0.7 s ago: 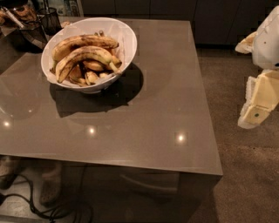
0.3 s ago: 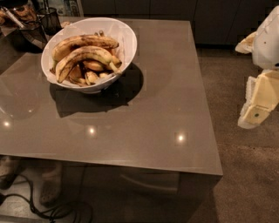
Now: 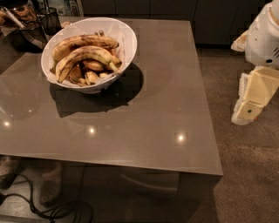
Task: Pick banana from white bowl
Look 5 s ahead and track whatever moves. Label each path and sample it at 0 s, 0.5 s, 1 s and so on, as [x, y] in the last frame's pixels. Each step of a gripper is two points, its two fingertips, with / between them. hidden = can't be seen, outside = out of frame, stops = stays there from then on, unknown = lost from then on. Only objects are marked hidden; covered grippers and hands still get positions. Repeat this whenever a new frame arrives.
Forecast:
robot gripper: [239, 121]/[233, 47] [215, 113]/[217, 46] [206, 110]/[211, 45] [187, 98]/[196, 33] [162, 86]/[174, 24] [138, 76]/[153, 18] [124, 69]/[140, 15] [104, 66]/[121, 15] [91, 62]/[109, 16] [93, 57]/[112, 22] [92, 58]/[110, 28]

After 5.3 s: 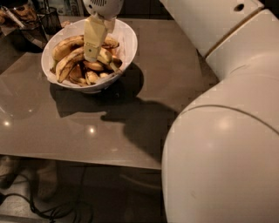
robot gripper: [90, 59]/[108, 31] [88, 62]/[106, 35] [87, 65]/[105, 38] [88, 67]/[103, 41] [89, 68]/[103, 44] [91, 68]/[102, 46] [93, 64]/[100, 50] [93, 63]/[99, 49] [91, 62]/[98, 47] [89, 60]/[96, 45] [87, 60]/[95, 44]

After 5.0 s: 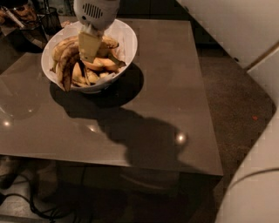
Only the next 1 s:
spotted yellow banana: [85, 57] [87, 59] [91, 68]
robot gripper: [87, 60]/[95, 44] [88, 63]/[96, 46] [93, 73]/[101, 55]

